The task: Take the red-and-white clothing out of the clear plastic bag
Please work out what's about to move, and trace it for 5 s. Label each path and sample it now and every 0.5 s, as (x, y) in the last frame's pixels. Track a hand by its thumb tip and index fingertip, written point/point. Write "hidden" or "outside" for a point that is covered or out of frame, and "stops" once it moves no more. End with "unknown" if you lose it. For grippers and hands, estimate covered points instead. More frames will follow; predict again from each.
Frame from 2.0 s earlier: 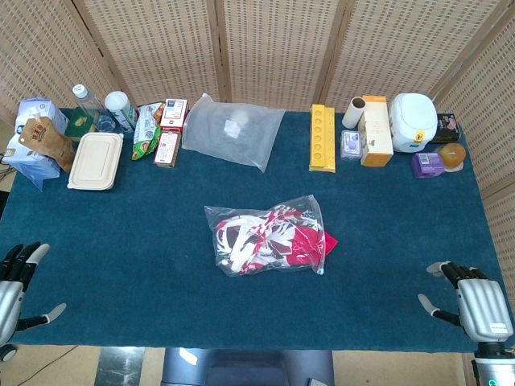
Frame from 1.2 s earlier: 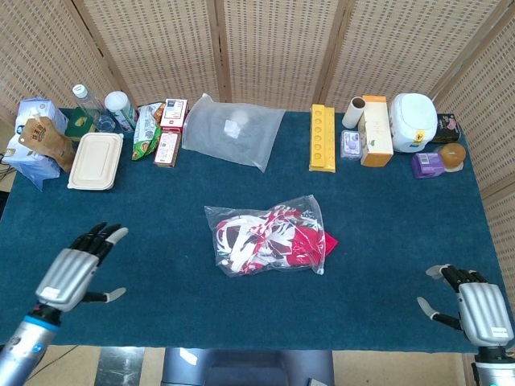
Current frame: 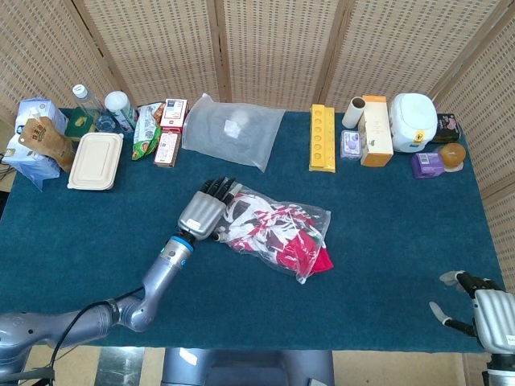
clear plastic bag: (272, 232) (276, 232) (282, 231) (283, 230) (273, 231) (260, 247) (264, 245) (273, 249) (284, 259) (286, 266) (287, 270)
red-and-white clothing: (274, 232) (278, 233) (285, 234) (288, 233) (277, 234) (266, 250) (275, 248) (285, 251) (293, 262) (291, 268) (288, 271)
left robot hand: (226, 236)/(241, 186) (231, 238)/(258, 191) (244, 244)/(275, 201) (254, 247)/(275, 213) (243, 245)/(262, 215) (227, 259)/(246, 227) (223, 260)/(241, 231) (226, 263)/(247, 233) (235, 268)/(260, 241) (243, 272)/(267, 244) (246, 273)/(275, 248)
right robot hand: (430, 302)/(440, 278) (434, 302)/(445, 278) (437, 302)/(448, 278) (427, 299)/(437, 275) (411, 289)/(419, 265) (396, 271)/(402, 249) (381, 266)/(386, 244) (357, 271)/(361, 245) (340, 282)/(342, 250) (333, 289)/(337, 253) (328, 289)/(329, 261)

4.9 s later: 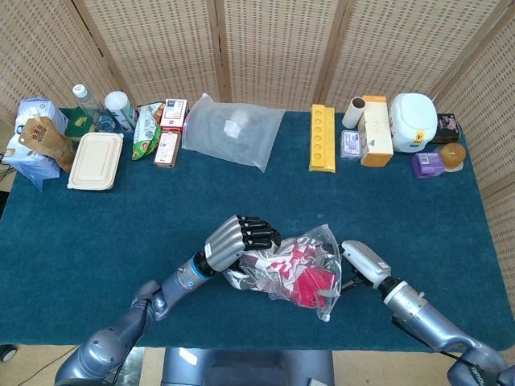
clear plastic bag: (287, 270) (286, 269) (286, 264) (289, 261) (295, 257) (297, 253) (295, 254) (295, 254) (295, 255) (297, 256) (292, 254)
red-and-white clothing: (288, 271) (288, 270) (293, 265) (296, 261) (303, 257) (305, 253) (302, 254) stops
left robot hand: (245, 273)/(274, 248) (249, 272)/(276, 247) (255, 267)/(274, 242) (258, 265)/(278, 235) (269, 259)/(298, 206) (267, 255)/(300, 199) (242, 257)/(274, 208) (217, 254)/(244, 209) (229, 248)/(248, 220) (245, 243)/(253, 227) (240, 237)/(245, 227)
right robot hand: (328, 290)/(329, 260) (326, 283)/(326, 265) (328, 279)/(328, 265) (332, 276)/(332, 264) (339, 273)/(339, 259) (342, 271)/(343, 257) (342, 270)/(343, 257) (343, 271)/(345, 258) (344, 272)/(345, 259) stops

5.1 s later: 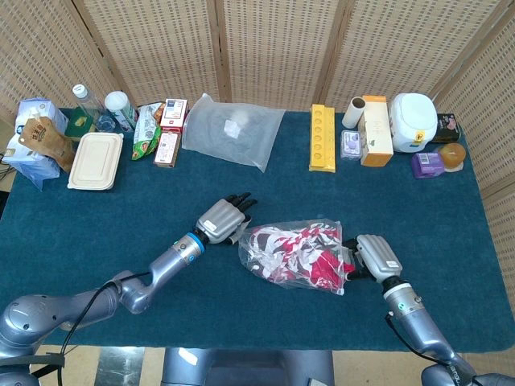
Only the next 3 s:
clear plastic bag: (291, 254) (262, 249) (201, 233) stops
red-and-white clothing: (299, 255) (291, 251) (308, 253) (317, 254) (325, 255) stops
left robot hand: (239, 236)/(244, 227) (204, 226)/(208, 217) (134, 214)/(138, 204) (143, 233)/(151, 197) (147, 240)/(145, 190) (93, 262)/(71, 211) (63, 297)/(35, 249)
right robot hand: (344, 273)/(347, 261) (339, 267)/(348, 260) (360, 261)/(371, 256) (364, 269)/(367, 242) (373, 272)/(380, 224) (398, 268)/(411, 223) (408, 277)/(421, 241)

